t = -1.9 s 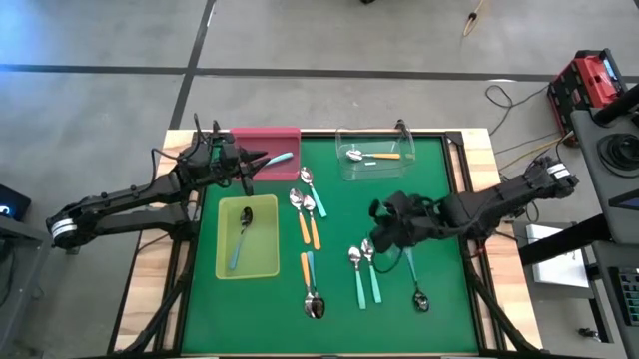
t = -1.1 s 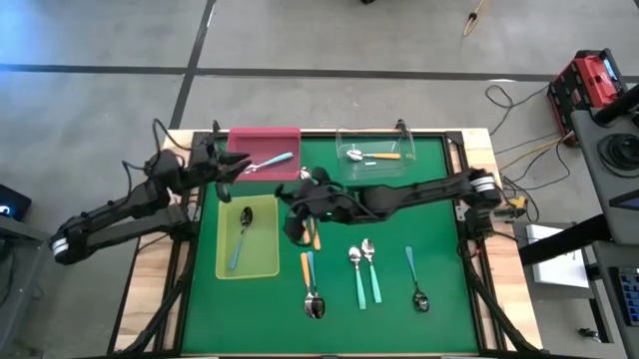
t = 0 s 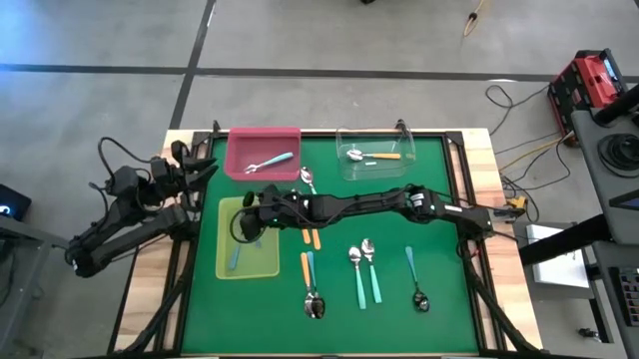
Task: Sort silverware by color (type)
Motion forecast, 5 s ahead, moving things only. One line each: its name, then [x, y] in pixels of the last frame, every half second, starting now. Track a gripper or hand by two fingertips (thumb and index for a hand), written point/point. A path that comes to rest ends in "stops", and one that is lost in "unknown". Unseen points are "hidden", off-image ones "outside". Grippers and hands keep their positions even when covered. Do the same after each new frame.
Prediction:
dark spoon with blue handle: [255, 221] [255, 222] [256, 223] [254, 218] [250, 208] [247, 199] [245, 195] [246, 193] [246, 194] [251, 199] [251, 223]
robot's left gripper: [218, 160]/[219, 165] [216, 160]/[217, 166] [216, 161]/[218, 166] [231, 167]/[232, 173] [238, 178]/[238, 192] [238, 165]/[241, 179] [245, 157]/[249, 168] [243, 155]/[244, 155] [239, 149]/[239, 149] [248, 166]/[248, 166] [255, 193]/[255, 193]
robot's right gripper: [249, 210]/[250, 210] [254, 213]/[254, 213] [255, 217]/[255, 217] [251, 210]/[252, 209] [247, 193]/[248, 193] [244, 176]/[245, 176] [244, 170]/[245, 169] [243, 166]/[244, 166] [241, 172]/[247, 166] [271, 173]/[278, 161] [306, 163]/[313, 151]

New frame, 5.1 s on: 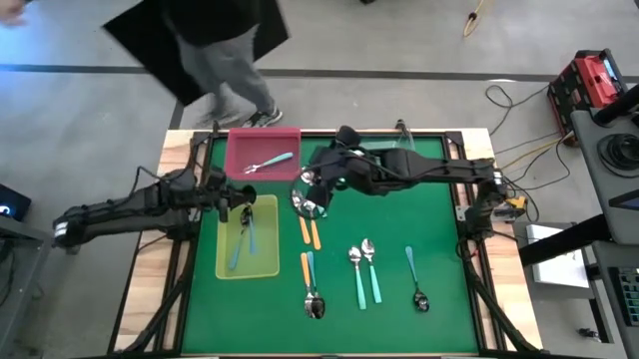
dark spoon with blue handle: [251, 228] [257, 233] [259, 236] [261, 239] stops
robot's left gripper: [255, 196]/[255, 196] [260, 202]/[260, 202] [265, 206]/[265, 206] [265, 209]/[266, 210] [264, 209]/[266, 211] [267, 205]/[270, 209] [273, 192]/[275, 198] [266, 172]/[267, 179] [254, 166]/[257, 173] stops
robot's right gripper: [310, 165]/[316, 153] [317, 175]/[324, 163] [316, 176]/[323, 165] [316, 176]/[323, 165] [316, 176]/[323, 165] [316, 177]/[323, 166] [317, 194]/[325, 185] [316, 207]/[323, 200] [329, 240]/[337, 234] [358, 260]/[367, 253] [368, 265]/[377, 258]

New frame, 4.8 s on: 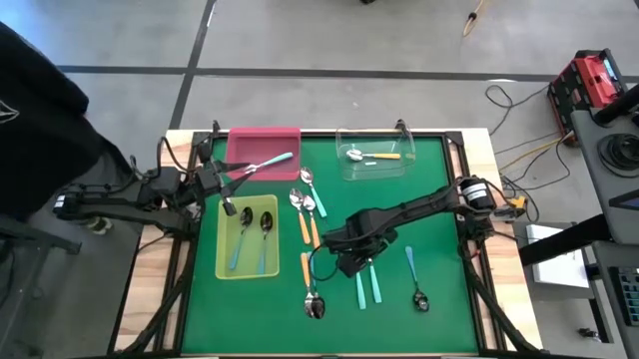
silver spoon with teal handle: [372, 270] [372, 270] [372, 270] [373, 270] [372, 265] [349, 239] [325, 213] [309, 197] [302, 195] [299, 192] [300, 190]
human hand: outside outside [108, 123]/[104, 133] [110, 127]/[105, 139] [109, 122]/[105, 134] [89, 80]/[88, 90] [69, 37]/[72, 45] [58, 17]/[64, 23] [61, 28]/[68, 34] [63, 34]/[70, 40] [59, 29]/[68, 36]
robot's left gripper: [250, 165]/[253, 171] [250, 165]/[253, 171] [251, 165]/[253, 171] [253, 166]/[255, 172] [253, 165]/[255, 172] [263, 175]/[264, 182] [282, 180]/[284, 187] [292, 173]/[296, 187] [299, 166]/[305, 181] [307, 160]/[314, 172] [309, 162]/[309, 162]
robot's right gripper: [363, 264]/[371, 256] [373, 267]/[381, 260] [369, 270]/[379, 263] [367, 271]/[378, 263] [372, 267]/[375, 265] [368, 245]/[368, 245] [347, 185]/[347, 184] [319, 173]/[319, 172] [314, 170]/[315, 169] stops

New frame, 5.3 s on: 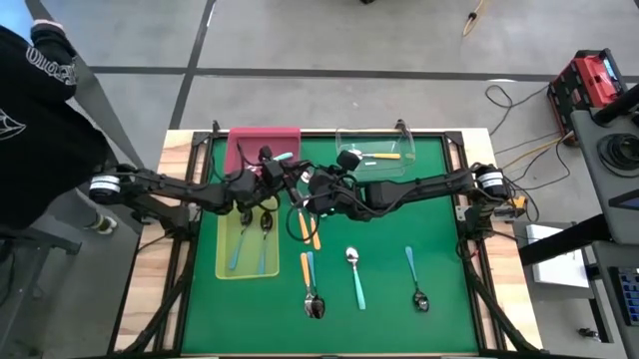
silver spoon with teal handle: [300, 189] [285, 168] [270, 147] [258, 131] [259, 132] [261, 134] [263, 137] [266, 140] [272, 143] [267, 154] [267, 154]
human hand: [54, 23]/[63, 29] [71, 38]/[79, 45] [89, 52]/[94, 60] [103, 61]/[107, 70] [104, 45]/[107, 57] [72, 19]/[78, 25] [69, 9]/[76, 13] [123, 26]/[126, 35] outside outside outside
robot's left gripper: [309, 161]/[309, 161] [288, 133]/[288, 133] [264, 124]/[264, 124] [254, 125]/[254, 125] [252, 126]/[252, 126] [255, 128]/[255, 128] [258, 131]/[258, 131] [258, 132]/[258, 132] [256, 132]/[257, 132] [248, 133]/[250, 133] [263, 132]/[264, 133]
robot's right gripper: [316, 169]/[319, 165] [316, 161]/[322, 153] [326, 125]/[332, 117] [330, 118]/[336, 110] [329, 118]/[336, 110] [330, 119]/[337, 112] [329, 120]/[337, 113] [329, 120]/[337, 113] [329, 120]/[337, 113] [329, 120]/[337, 113] [326, 132]/[333, 125]

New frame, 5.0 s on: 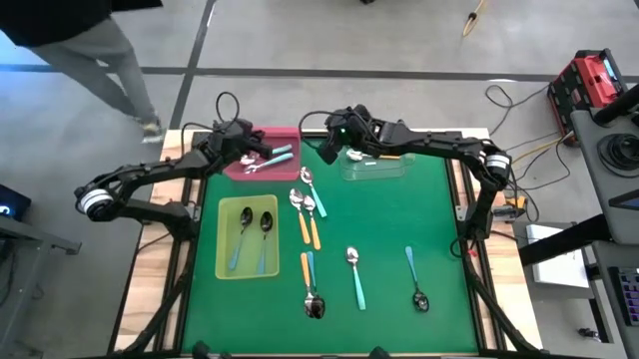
robot's left gripper: [263, 132]/[264, 133] [272, 134]/[273, 135] [274, 140]/[275, 141] [271, 137]/[271, 138] [271, 139]/[272, 140] [272, 141]/[273, 143] [272, 142]/[273, 144] [272, 142]/[273, 144] [273, 144]/[273, 145] [277, 154]/[277, 156] [279, 174]/[279, 176]
robot's right gripper: [326, 132]/[333, 125] [314, 186]/[320, 180] [311, 218]/[317, 213] [307, 216]/[313, 211] [303, 219]/[310, 214] [306, 219]/[312, 213] [308, 219]/[314, 214] [309, 220]/[315, 215] [310, 219]/[311, 217] [312, 207]/[313, 205] [311, 211]/[312, 210]

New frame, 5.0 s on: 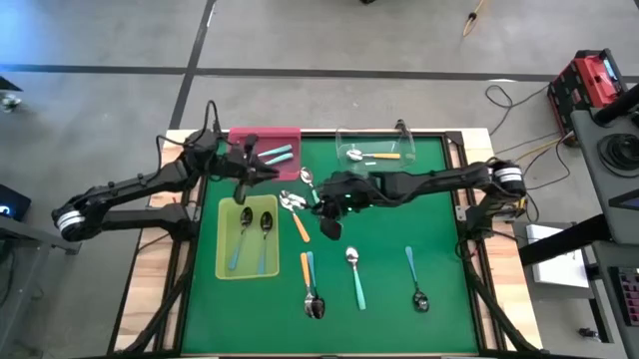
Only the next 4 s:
silver spoon with orange handle: [310, 210] [306, 216] [299, 214] [299, 213] [298, 212] [298, 212] [296, 211] [294, 199] [287, 180]
human hand: outside outside outside [44, 38]/[38, 51] [67, 88]/[58, 100] [81, 129]/[67, 137] [62, 156]/[47, 163] [53, 153]/[40, 161] [58, 138]/[44, 146]
robot's left gripper: [279, 174]/[279, 176] [277, 186]/[276, 188] [285, 193]/[280, 201] [294, 189]/[285, 205] [299, 194]/[290, 209] [302, 201]/[296, 210] [300, 201]/[300, 201] [301, 190]/[301, 190] [286, 166]/[286, 166]
robot's right gripper: [311, 211]/[312, 210] [305, 219]/[305, 217] [300, 220]/[299, 218] [299, 216]/[298, 214] [299, 215]/[298, 213] [299, 212]/[298, 211] [299, 210]/[297, 207] [298, 199]/[297, 190] [301, 188]/[304, 175]

